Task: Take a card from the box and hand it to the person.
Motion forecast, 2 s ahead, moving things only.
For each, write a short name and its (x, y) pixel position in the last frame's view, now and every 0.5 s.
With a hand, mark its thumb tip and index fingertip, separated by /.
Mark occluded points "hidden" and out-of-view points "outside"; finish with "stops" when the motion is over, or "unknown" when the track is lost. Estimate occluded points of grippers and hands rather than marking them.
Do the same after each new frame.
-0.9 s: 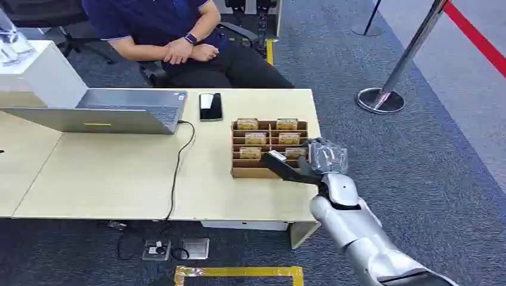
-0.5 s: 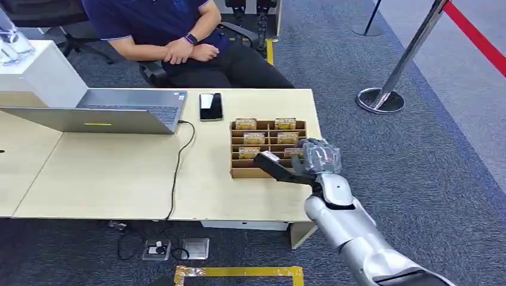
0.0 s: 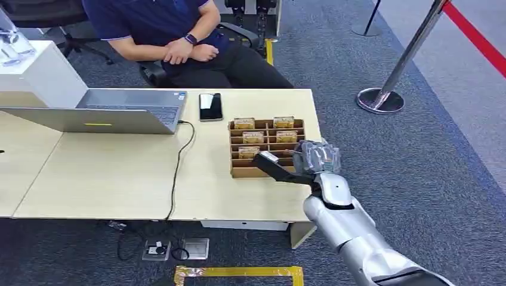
yellow printed card: (294, 152) (297, 151) (301, 96) (287, 62) (284, 68)
robot hand: (296, 155)/(298, 148) (299, 153)/(300, 147) (307, 100)/(308, 94) (291, 67)/(293, 60) (284, 71)/(286, 63)
human hand on the left: (188, 53)/(183, 63) (188, 55)/(182, 64) (201, 56)/(202, 59) (248, 53)/(261, 47) (273, 69)/(279, 64)
human hand on the right: (217, 51)/(214, 57) (218, 55)/(214, 62) (213, 76)/(216, 81) (228, 84)/(234, 88) (233, 84)/(239, 88)

